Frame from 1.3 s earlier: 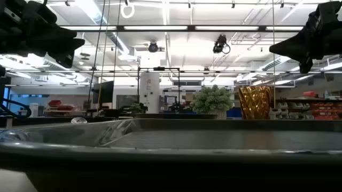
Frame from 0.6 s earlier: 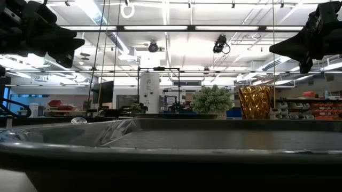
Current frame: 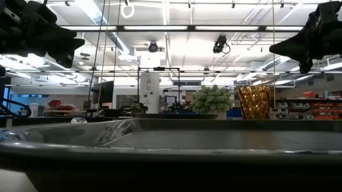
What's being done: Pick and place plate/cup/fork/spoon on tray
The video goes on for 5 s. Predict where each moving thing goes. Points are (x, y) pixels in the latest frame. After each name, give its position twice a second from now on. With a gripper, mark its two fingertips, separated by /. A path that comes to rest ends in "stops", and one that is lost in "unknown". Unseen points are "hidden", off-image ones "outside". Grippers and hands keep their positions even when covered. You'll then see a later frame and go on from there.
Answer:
amber textured cup: (255, 105) (255, 105) (255, 105) (255, 105) (255, 105) (255, 105) (255, 105) (255, 105) (255, 105) (255, 105) (244, 105)
robot's left gripper: (83, 42)/(76, 35) (83, 42)/(76, 35) (83, 20)/(75, 11) (86, 8)/outside (108, 34)/(106, 26) (138, 42)/(141, 36) (173, 52)/(176, 47) (199, 66)/(202, 63) (218, 79)/(221, 75) (219, 83)/(220, 80) (222, 82)/(220, 82)
robot's right gripper: (270, 50)/(270, 50) (270, 50)/(270, 50) (270, 50)/(270, 50) (271, 35)/(270, 36) (270, 35)/(270, 35) (269, 43)/(269, 43) (274, 62)/(275, 62) (269, 73)/(269, 73) (272, 85)/(272, 85) (264, 96)/(264, 96) (255, 99)/(256, 99)

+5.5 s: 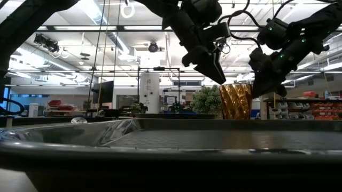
amber textured cup: (236, 104) (236, 104) (236, 104) (236, 104) (236, 104) (236, 104) (235, 104) (234, 104) (234, 101) (240, 87) (257, 68)
robot's left gripper: (225, 81)/(223, 83) (219, 71)/(217, 72) (219, 70)/(217, 72) (228, 65)/(226, 67) (226, 71)/(224, 73) (230, 78)/(226, 82) (226, 83)/(222, 87) (227, 87)/(223, 91) (224, 90)/(223, 91) (232, 70)/(231, 70) (252, 44)/(252, 43)
robot's right gripper: (246, 97)/(247, 97) (255, 84)/(255, 85) (259, 60)/(259, 60) (262, 62)/(262, 62) (260, 60)/(261, 61) stops

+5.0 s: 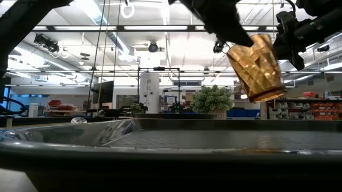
amber textured cup: (257, 68) (262, 92) (268, 98) (267, 98) (267, 98) (285, 96) (304, 98) (312, 99) (317, 99) (322, 99) (326, 100)
robot's left gripper: (252, 44)/(252, 43) (258, 68)/(258, 68) (266, 69)/(264, 68) (244, 57)/(242, 56) (233, 77)/(232, 76) (253, 94)/(255, 95) (271, 101)/(274, 102) (296, 103)/(299, 104) (305, 95)/(309, 95) (288, 107)/(291, 109) (303, 102)/(307, 104)
robot's right gripper: (260, 60)/(260, 60) (259, 59)/(259, 59) (258, 59)/(258, 59) (258, 59)/(258, 60) (258, 59)/(258, 59) (257, 56)/(257, 57) (256, 56)/(257, 57) (256, 56)/(256, 56) stops

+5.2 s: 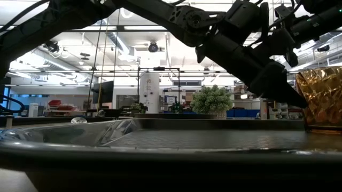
robot's left gripper: (302, 101)/(306, 103) (268, 97)/(268, 97) (236, 96)/(236, 96) (200, 78)/(200, 78) (198, 56)/(198, 56) (189, 79)/(188, 78) (171, 80)/(171, 80) (153, 84)/(153, 84) (141, 91)/(142, 91) (133, 86)/(136, 83) (130, 78)/(132, 75)
robot's right gripper: (255, 54)/(255, 54) (256, 55)/(256, 55) (256, 56)/(256, 56) (256, 55)/(256, 55) (255, 53)/(255, 53) (253, 51)/(253, 51) (239, 65)/(240, 65) (230, 79)/(230, 79) (223, 93)/(225, 94) (212, 108)/(217, 111) (210, 118)/(215, 120)

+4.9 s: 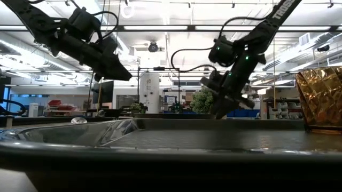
dark round plate: (175, 118) (174, 118) (173, 117) (169, 112) (166, 105) (182, 101) (219, 108) (257, 115) (275, 119) (290, 121) (297, 123)
gray rectangular tray: (184, 153) (184, 153) (182, 157) (181, 159) stops
robot's right gripper: (211, 115)/(216, 117) (207, 120)/(211, 122) (206, 119)/(207, 119) (199, 113)/(200, 114) (194, 108)/(195, 109) (193, 105)/(193, 106) (203, 104)/(203, 105) (214, 101)/(214, 102) (231, 106)/(230, 106) (249, 109)/(248, 110) (263, 111)/(261, 112)

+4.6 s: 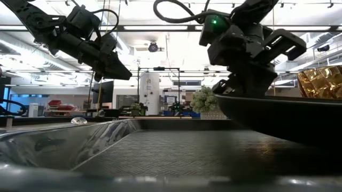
amber textured cup: (328, 100) (328, 100) (328, 100) (328, 100) (328, 100) (328, 100) (328, 100) (328, 100) (326, 100) (322, 99) (320, 99)
dark round plate: (293, 122) (298, 123) (303, 124) (305, 125) (305, 125) (305, 125) (305, 125) (305, 125) (302, 125) (294, 124) (291, 124)
gray rectangular tray: (181, 161) (181, 161) (181, 161) (181, 161) (181, 161) (181, 161) (181, 161) (181, 161) (181, 159) (182, 154) (183, 152)
robot's left gripper: (130, 78)/(132, 75) (130, 78)/(132, 75) (131, 76)/(133, 73) (130, 78)/(130, 74) (130, 77)/(131, 73) (123, 78)/(121, 72) (122, 89)/(122, 84) (147, 102)/(149, 99) (157, 117)/(158, 121) (156, 115)/(156, 121) (157, 107)/(157, 112)
robot's right gripper: (252, 109)/(250, 110) (265, 111)/(262, 112) (256, 104)/(246, 108) (205, 98)/(201, 99) (192, 103)/(189, 101) (196, 110)/(194, 106) (195, 101)/(195, 96) (201, 73)/(202, 71) stops

